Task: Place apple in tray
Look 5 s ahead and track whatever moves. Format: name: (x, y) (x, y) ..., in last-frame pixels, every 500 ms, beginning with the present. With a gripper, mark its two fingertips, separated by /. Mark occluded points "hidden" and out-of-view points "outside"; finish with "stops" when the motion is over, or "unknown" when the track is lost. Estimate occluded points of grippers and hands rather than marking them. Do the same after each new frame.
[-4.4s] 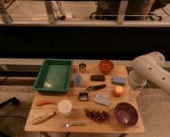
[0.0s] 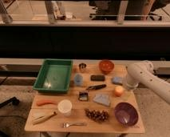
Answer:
robot's right gripper: (124, 98)/(119, 82) (123, 99)/(118, 83) (122, 98)/(118, 82) (121, 97)/(117, 80) (121, 97)/(116, 80) (121, 96)/(116, 80) (121, 97)/(117, 81) (120, 98)/(116, 82) (120, 98)/(116, 83) stops

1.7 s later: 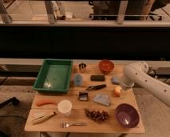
robot's right gripper: (121, 97)/(116, 80) (120, 96)/(116, 80) (121, 96)/(117, 80) (120, 97)/(116, 82) (120, 98)/(116, 82) (120, 98)/(116, 83) (120, 99)/(116, 83) (120, 99)/(116, 83) (120, 99)/(115, 83) (119, 97)/(116, 85) (118, 92)/(117, 89)

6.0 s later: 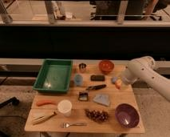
red-yellow apple: (120, 84) (112, 82) (104, 79) (96, 77) (88, 75) (80, 73) (73, 71) (71, 71) (69, 71) (67, 71) (65, 70)
robot's right gripper: (118, 83)/(118, 82) (110, 84)/(110, 83) (97, 83)/(97, 82) (83, 80)/(83, 79) (76, 74)/(74, 70) (75, 75)/(72, 68) (71, 71)/(70, 70) (67, 70)/(67, 69) (63, 70)/(63, 69) (63, 70)/(62, 69) (62, 70)/(61, 69)

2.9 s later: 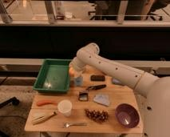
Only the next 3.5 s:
red-yellow apple: (74, 71) (72, 71) (70, 71) (68, 71) (66, 70) (64, 70) (62, 70) (61, 70)
robot's right gripper: (71, 71)/(71, 70) (67, 70)/(67, 69) (65, 70)/(64, 69) (64, 70)/(63, 69) (61, 70)/(61, 69) (60, 70)/(59, 68) (61, 70)/(59, 67) (60, 74)/(53, 64)

